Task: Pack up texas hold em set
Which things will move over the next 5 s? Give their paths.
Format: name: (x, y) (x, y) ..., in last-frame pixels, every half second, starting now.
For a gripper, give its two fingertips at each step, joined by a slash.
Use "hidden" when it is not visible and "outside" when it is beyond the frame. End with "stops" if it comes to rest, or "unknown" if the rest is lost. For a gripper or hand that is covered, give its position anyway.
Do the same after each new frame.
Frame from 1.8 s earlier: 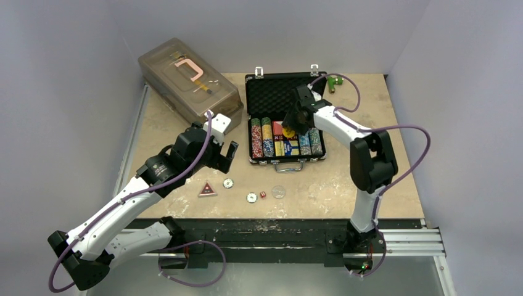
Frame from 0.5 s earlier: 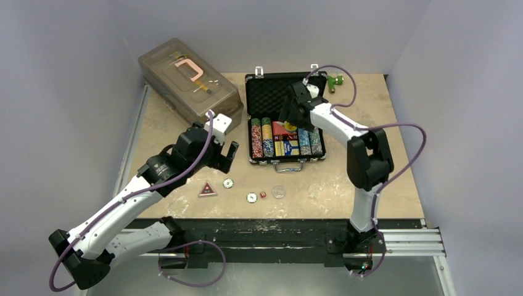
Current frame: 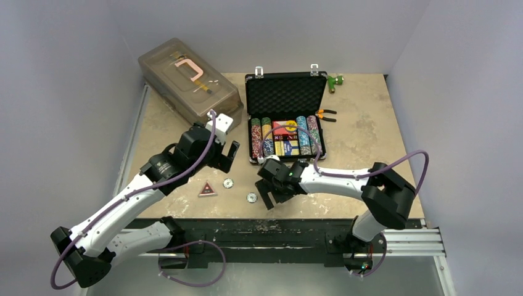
robot's right gripper: (268, 205)/(287, 195) (267, 199)/(282, 192) (265, 196)/(281, 190) (266, 192)/(277, 188) (267, 192)/(279, 188) (269, 191)/(278, 189) (276, 184)/(285, 182) (283, 132)/(292, 132) (273, 121)/(282, 121) (271, 121)/(283, 121) (263, 131)/(285, 128)

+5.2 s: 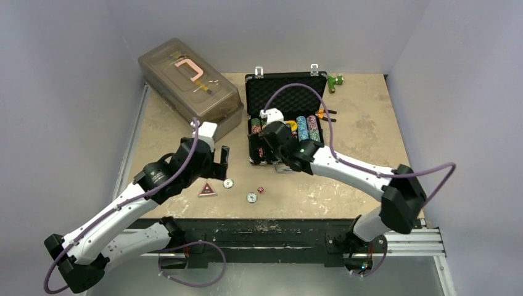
robot's left gripper: (202, 160)/(226, 165) (183, 206)/(207, 195) (196, 201)/(217, 191) (199, 198)/(216, 188) (207, 193)/(215, 188) (192, 190)/(212, 179) (134, 190)/(156, 179) (142, 194)/(166, 187) (146, 192)/(171, 185) (154, 176)/(180, 172) (154, 164)/(181, 160)
robot's right gripper: (254, 153)/(277, 146) (267, 177)/(287, 171) (271, 181)/(291, 175) (272, 182)/(292, 176) (272, 183)/(292, 177) (247, 191)/(267, 182) (185, 200)/(200, 190) (174, 195)/(185, 186) (198, 197)/(209, 189) (210, 204)/(229, 190) (215, 208)/(234, 194)

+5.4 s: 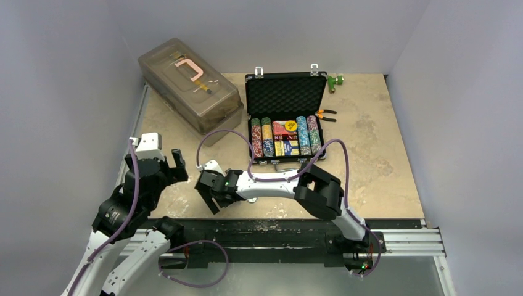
robot's right gripper: (216, 206)/(233, 194) (219, 205)/(235, 195) (221, 206)/(237, 195) (224, 203)/(235, 195) (224, 190)/(235, 182) (261, 144)/(273, 139) (277, 146)/(289, 142) (277, 148)/(289, 143) (278, 154)/(295, 146) (271, 156)/(292, 148) (263, 191)/(269, 186)

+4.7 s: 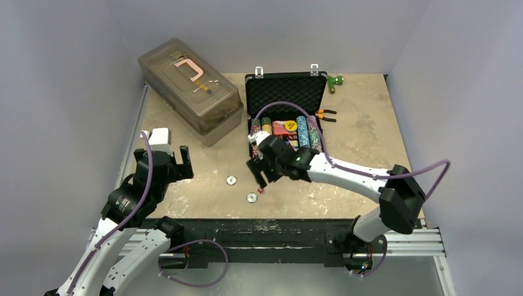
red die: (261, 190) (261, 190) hidden hidden hidden hidden hidden hidden hidden hidden (284, 138)
robot's right gripper: (257, 180)/(271, 170) (262, 193)/(268, 186) (259, 194)/(264, 187) (258, 192)/(260, 190) (271, 153)/(272, 153) (281, 132)/(282, 132) (285, 136)/(286, 136) (284, 137)/(286, 137) (282, 138)/(290, 137) (263, 144)/(284, 138) (240, 207)/(257, 193)

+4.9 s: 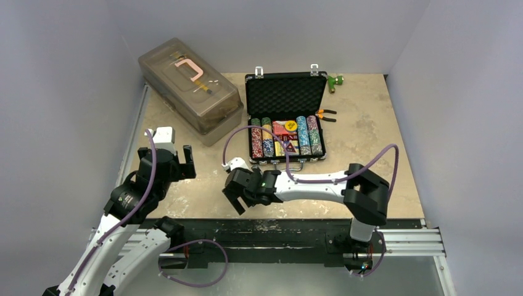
robot's left gripper: (165, 162)/(191, 161) (165, 162)/(192, 161) (165, 162)/(192, 161) (165, 162)/(192, 161) (165, 162)/(192, 161) (165, 162)/(191, 161) (165, 162)/(191, 161) (184, 173)/(208, 170) (210, 192)/(228, 185) (232, 188)/(253, 185) (242, 188)/(262, 186)
robot's right gripper: (239, 205)/(257, 190) (243, 208)/(255, 199) (243, 205)/(255, 197) (245, 201)/(255, 196) (245, 200)/(252, 196) (245, 200)/(251, 196) (245, 199)/(251, 196) (247, 193)/(250, 192) (255, 188)/(260, 186) (282, 174)/(306, 172) (296, 176)/(320, 175)

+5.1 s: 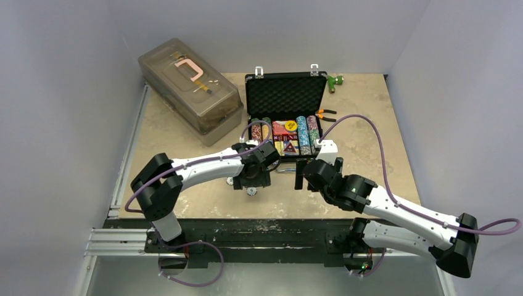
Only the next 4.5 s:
robot's left gripper: (244, 188)/(262, 186) (243, 191)/(260, 189) (246, 191)/(257, 190) (247, 191)/(254, 190) (245, 188)/(251, 187) (247, 188)/(265, 190) (252, 186)/(268, 191) (256, 188)/(270, 193) (255, 189)/(268, 192) (256, 192)/(266, 195)
robot's right gripper: (296, 176)/(321, 175) (295, 177)/(319, 175) (293, 178)/(317, 176) (287, 179)/(311, 178) (280, 181)/(301, 180) (280, 183)/(301, 182) (283, 188)/(303, 187) stops

